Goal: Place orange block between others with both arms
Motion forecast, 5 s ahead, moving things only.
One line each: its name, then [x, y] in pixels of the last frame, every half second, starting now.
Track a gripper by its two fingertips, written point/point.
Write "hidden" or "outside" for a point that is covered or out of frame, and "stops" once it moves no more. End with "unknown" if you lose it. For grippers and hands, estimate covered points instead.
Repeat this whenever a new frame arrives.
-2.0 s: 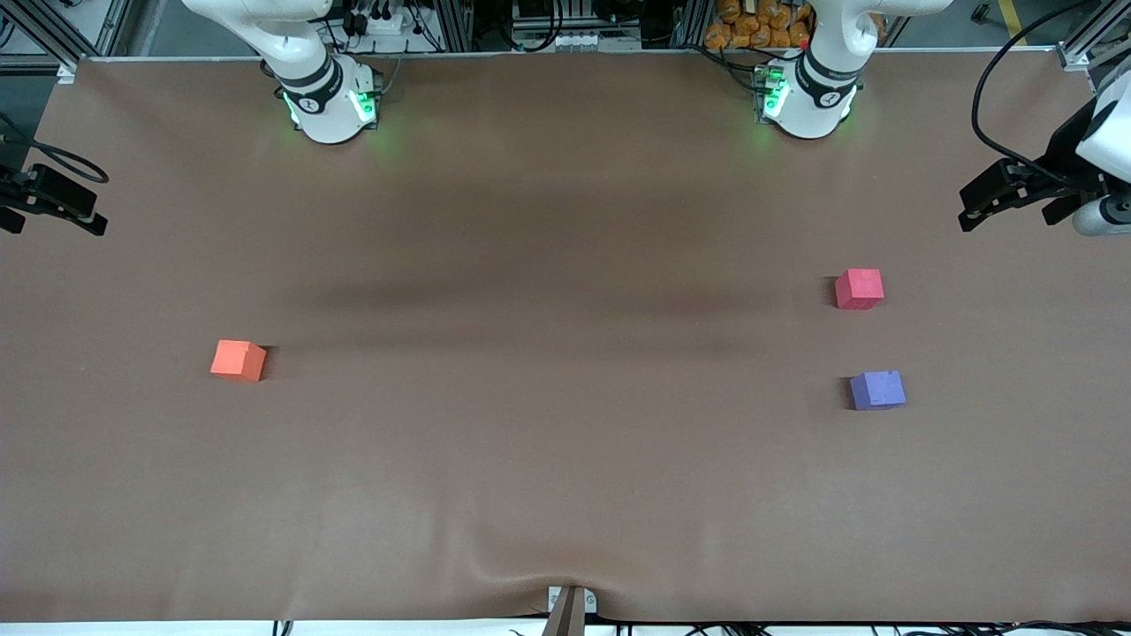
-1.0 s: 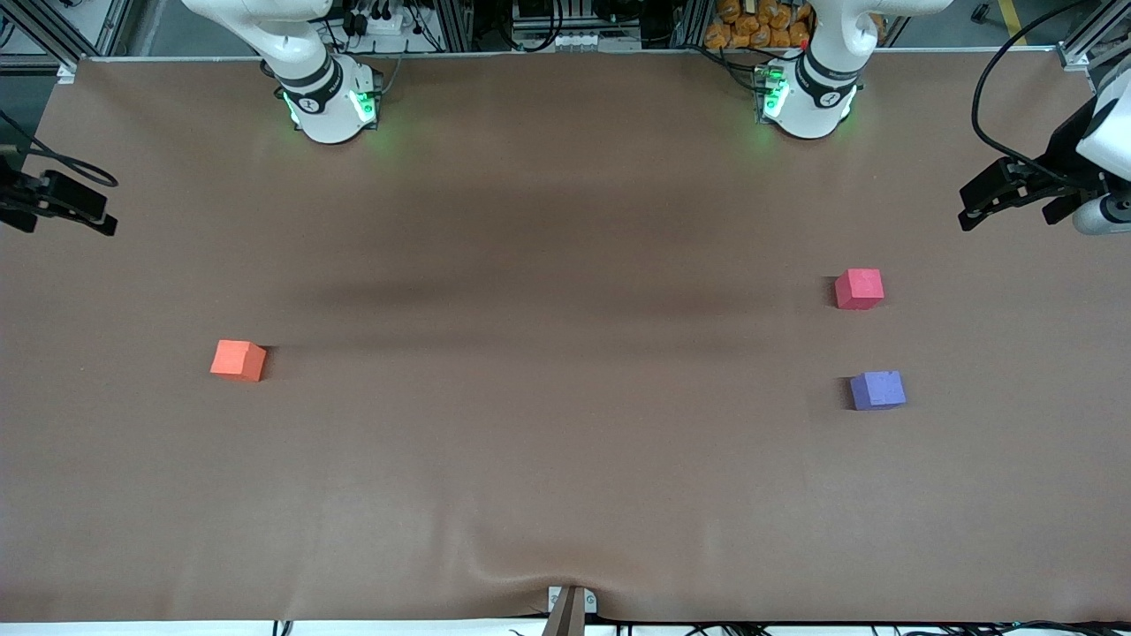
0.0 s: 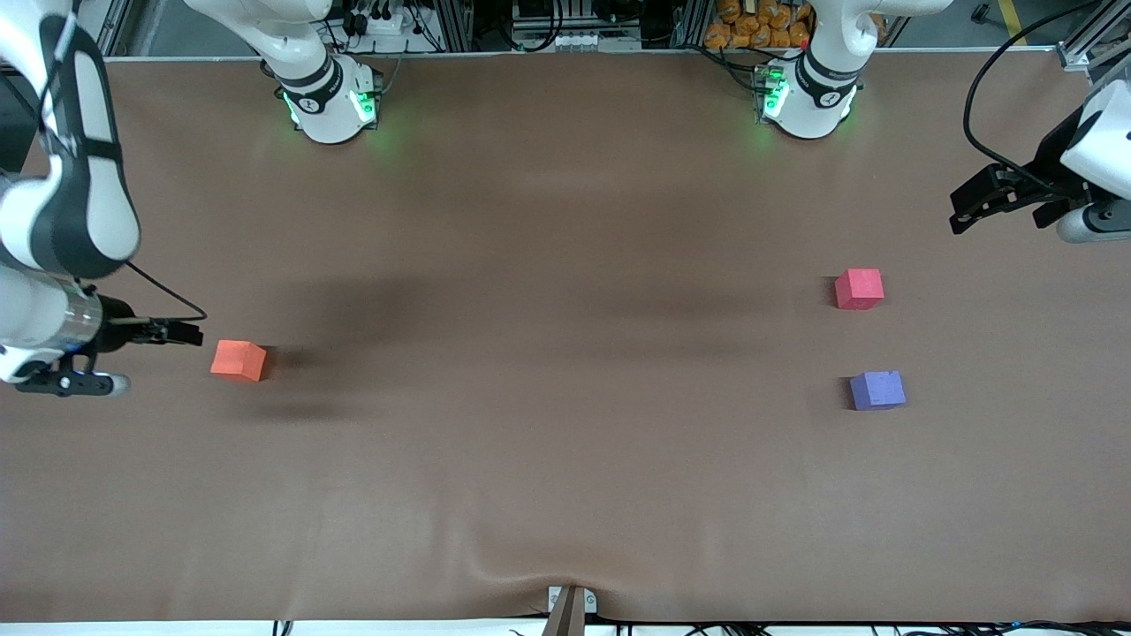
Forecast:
orange block: [239, 360] [239, 360] [239, 360] [239, 360] [238, 360] [235, 353] [242, 341] [348, 341] [455, 339] [528, 330] [557, 323]
robot's left gripper: [957, 228]/[1033, 221] [951, 229]/[1027, 223] [951, 229]/[1027, 223] [951, 229]/[1027, 223] [951, 228]/[1027, 222] [952, 229]/[1028, 222] [953, 228]/[1030, 222] [953, 228]/[1029, 221] [951, 227]/[1027, 221] [951, 228]/[1027, 221] [908, 247]/[980, 240]
robot's right gripper: [143, 336]/[197, 339] [189, 353]/[235, 352] [201, 360]/[246, 357] [211, 363]/[255, 361] [222, 364]/[251, 362] [221, 357]/[247, 355] [216, 348]/[247, 343] [332, 349]/[361, 339] [459, 339]/[488, 331] [512, 328]/[540, 324] [542, 318]/[569, 317]

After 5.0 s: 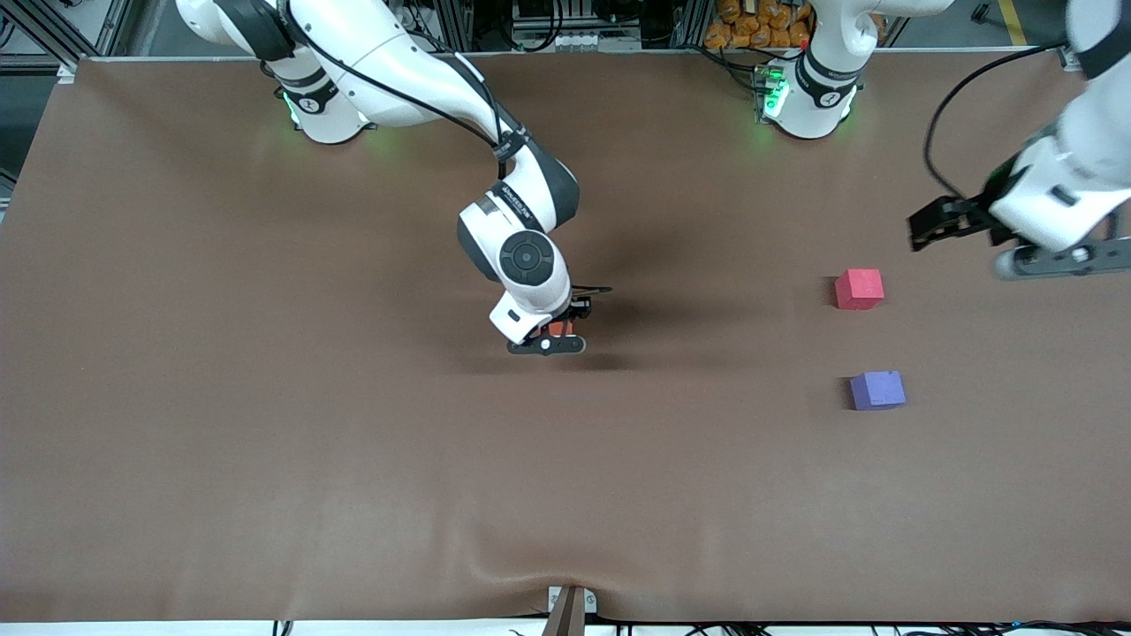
robot's left gripper: [915, 245]/[988, 239] [809, 267]/[877, 263] [734, 286]/[796, 290] [712, 300]/[773, 305] [629, 322]/[686, 327] [559, 328]/[610, 328] [544, 328]/[592, 327] [536, 327]/[583, 326] [534, 322]/[579, 322] [539, 318]/[580, 318] [546, 314]/[573, 315]
robot's right gripper: [541, 319]/[568, 318] [543, 319]/[570, 318] [543, 312]/[588, 309] [508, 329]/[556, 331] [451, 351]/[500, 353] [398, 379]/[447, 380] [320, 399]/[371, 401] [204, 373]/[257, 374] [120, 321]/[179, 318] [51, 253]/[122, 251] [59, 239]/[127, 242]

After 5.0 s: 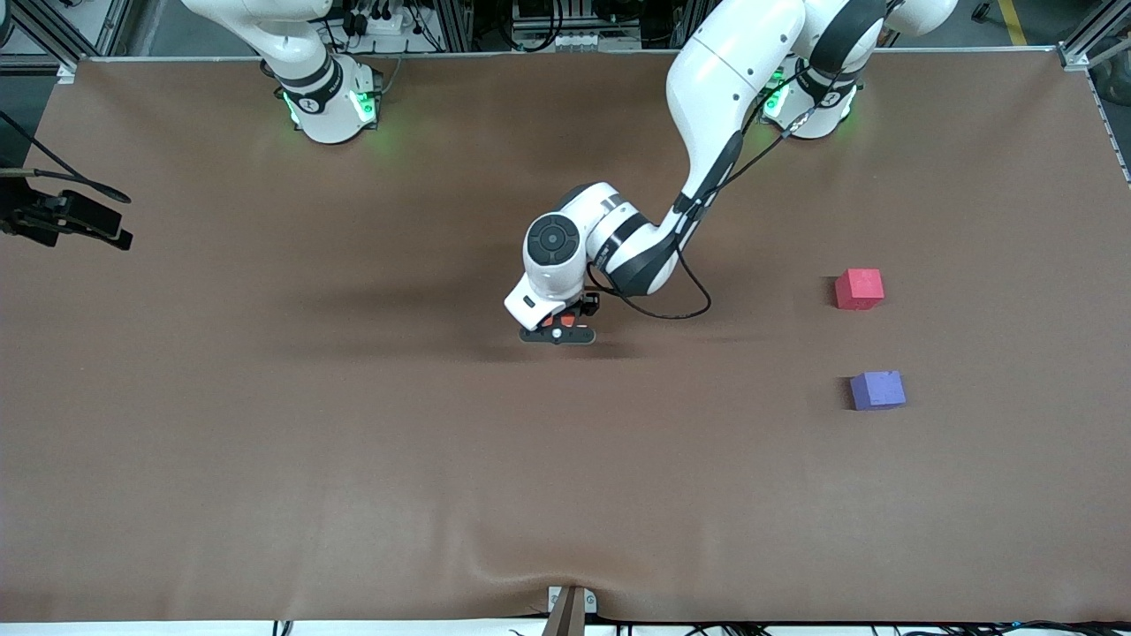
orange block: [562, 318] [653, 322] [743, 325] [833, 329] [873, 333] [890, 334] [886, 335] [879, 337] [873, 338] stops
robot's left gripper: [546, 315]/[573, 315] [570, 335]/[597, 333] [688, 342]/[720, 336] [816, 328]/[848, 322] [858, 333]/[887, 328] [875, 335]/[903, 332] [874, 333]/[901, 329] [865, 336]/[891, 333] [860, 341]/[886, 337] stops
robot's right gripper: [58, 239]/[126, 242] [35, 235]/[105, 239] [32, 229]/[103, 233] stops

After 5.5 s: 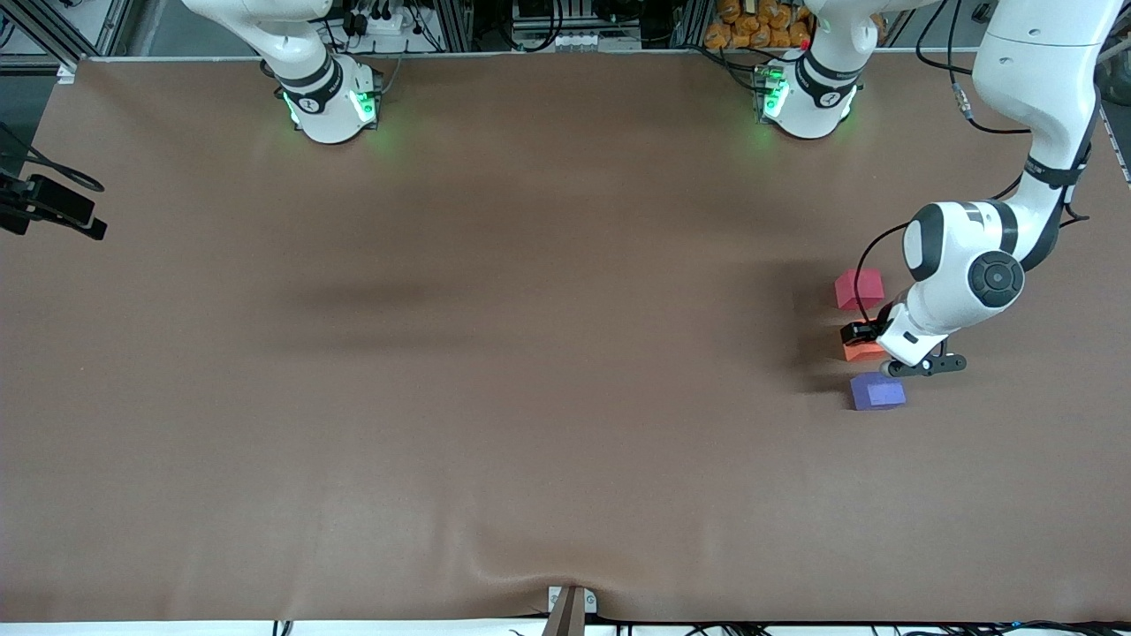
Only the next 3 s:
robot's left gripper: [850, 342]/[884, 338] [860, 348]/[907, 344] [904, 341]/[961, 337] [929, 334]/[996, 332] [952, 301]/[1027, 299] [969, 278]/[1048, 275] [967, 260]/[1043, 257]

